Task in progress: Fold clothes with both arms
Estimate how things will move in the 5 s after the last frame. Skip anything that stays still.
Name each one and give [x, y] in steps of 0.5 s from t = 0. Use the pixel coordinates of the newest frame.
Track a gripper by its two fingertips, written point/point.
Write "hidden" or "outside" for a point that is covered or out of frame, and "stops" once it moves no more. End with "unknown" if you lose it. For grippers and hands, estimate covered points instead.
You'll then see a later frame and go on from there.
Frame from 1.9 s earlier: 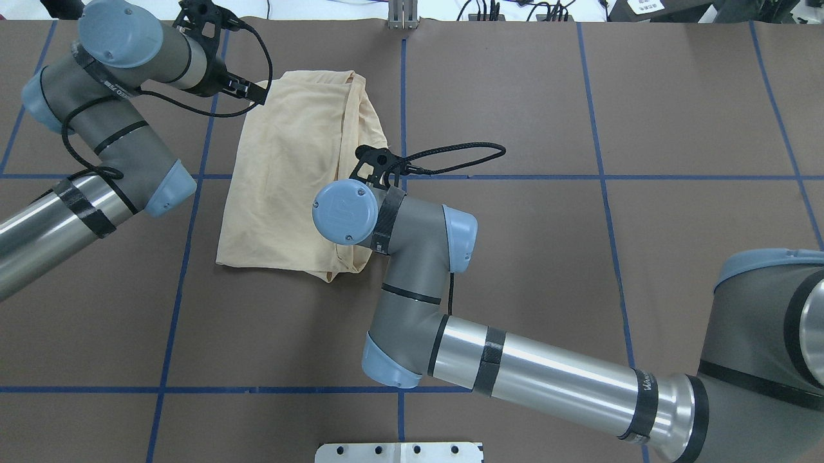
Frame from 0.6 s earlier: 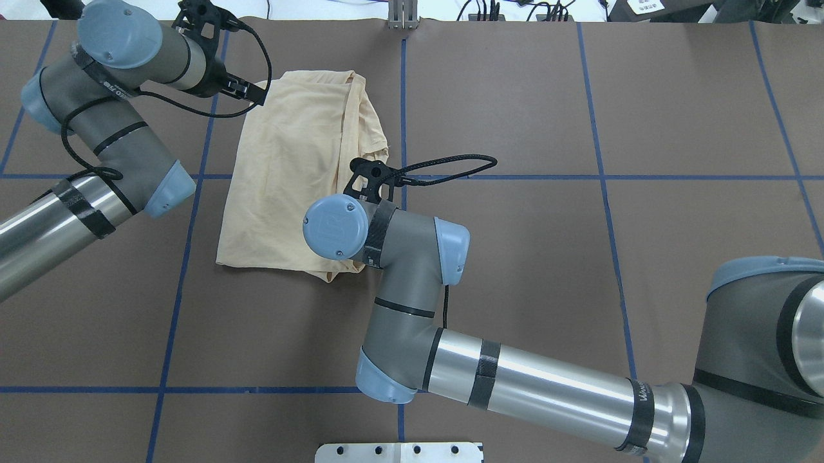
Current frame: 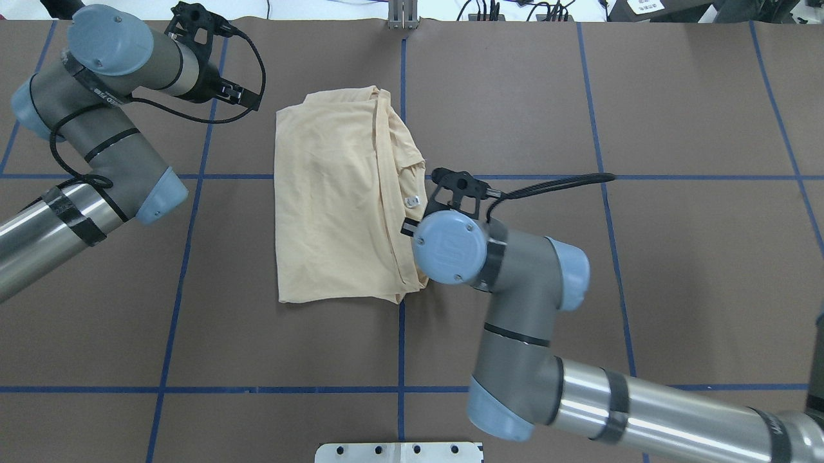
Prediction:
cream sleeveless shirt: [346, 198] [369, 218] [390, 237] stops
robot's right gripper: [433, 235]/[434, 235] [476, 282]/[477, 282] [467, 254]/[486, 259] [421, 172]/[467, 183] [418, 154]/[461, 162] [424, 161]/[466, 168] [438, 169]/[479, 172] [495, 183]/[539, 179] [473, 177]/[521, 175] [428, 231]/[476, 236] [426, 267]/[473, 271]

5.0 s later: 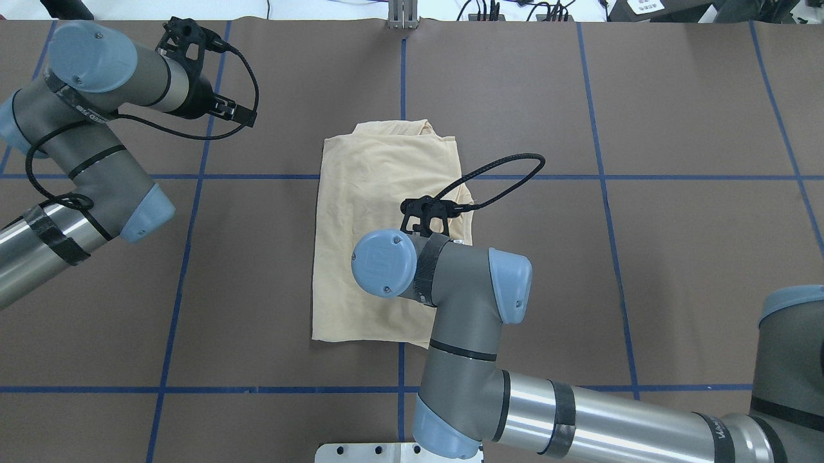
robot's left gripper: [211, 103]/[252, 120] [208, 105]/[249, 122] [208, 105]/[249, 122] [219, 120]/[261, 131] [278, 204]/[322, 204] [315, 291]/[359, 284] [324, 321]/[353, 314] [325, 335]/[353, 329] [326, 340]/[350, 335] [340, 338]/[341, 338] [341, 338]/[342, 338]
robot's right gripper: [426, 266]/[473, 270] [442, 274]/[489, 276] [488, 281]/[536, 279] [469, 257]/[522, 256] [469, 255]/[520, 260] [510, 261]/[555, 272] [514, 261]/[558, 273] [515, 261]/[559, 273] [515, 261]/[559, 272] [514, 261]/[558, 272] [479, 270]/[520, 287]

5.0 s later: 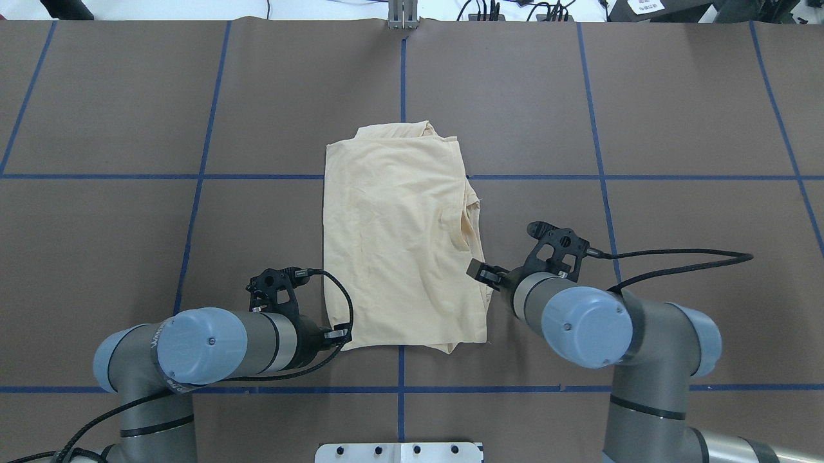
cream sleeveless shirt: [402, 240] [402, 240] [402, 240] [402, 240] [402, 240] [402, 240] [402, 246] [403, 259] [399, 289] [391, 268] [387, 253]
robot's left gripper: [340, 338]/[341, 338] [341, 338]/[342, 338] [341, 338]/[342, 338] [341, 337]/[343, 337] [341, 337]/[343, 337] [342, 337]/[343, 337] [344, 337]/[345, 337] [348, 357]/[349, 357] [332, 380]/[334, 380] [314, 274]/[315, 274] [303, 225]/[304, 225]
robot's right gripper: [481, 268]/[522, 285] [468, 289]/[504, 304] [469, 291]/[497, 302] [471, 293]/[491, 301] [473, 296]/[486, 301] [472, 298]/[484, 303] [477, 300]/[477, 301] [483, 306]/[484, 306] [486, 316]/[486, 316] [452, 243]/[453, 244] [446, 207]/[447, 207]

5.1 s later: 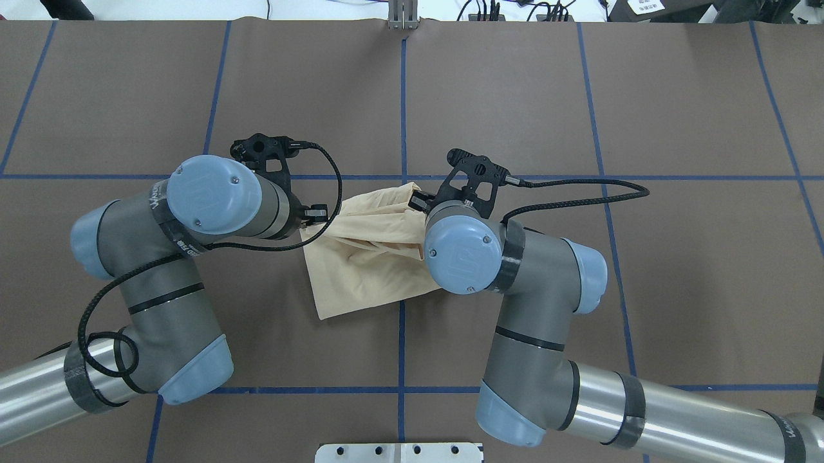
robot's left gripper: [302, 222]/[303, 221] [284, 196]/[311, 197] [254, 173]/[302, 182] stops
robot's right gripper: [445, 203]/[445, 204] [426, 177]/[451, 187] [390, 207]/[437, 224] [383, 251]/[429, 266] [394, 219]/[438, 231] [388, 160]/[432, 171] [382, 173]/[426, 185] [392, 202]/[428, 212] [396, 208]/[430, 218] [408, 213]/[417, 216] [420, 193]/[420, 193]

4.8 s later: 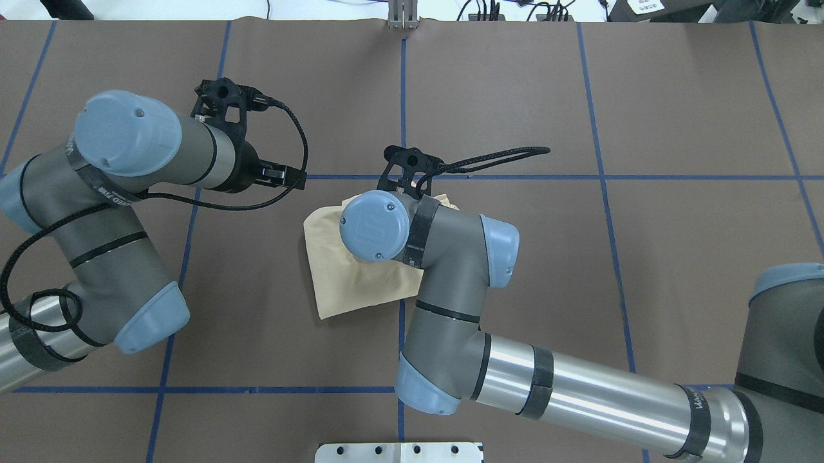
robot's left gripper: [249, 172]/[298, 182] [249, 172]/[298, 182] [250, 171]/[299, 181] [225, 169]/[276, 182] [94, 127]/[148, 155] outside outside outside outside outside outside
robot's right gripper: [415, 207]/[415, 207] [425, 163]/[425, 163] [421, 142]/[421, 142] [440, 119]/[449, 121] [606, 130]/[657, 128] outside outside outside outside outside outside

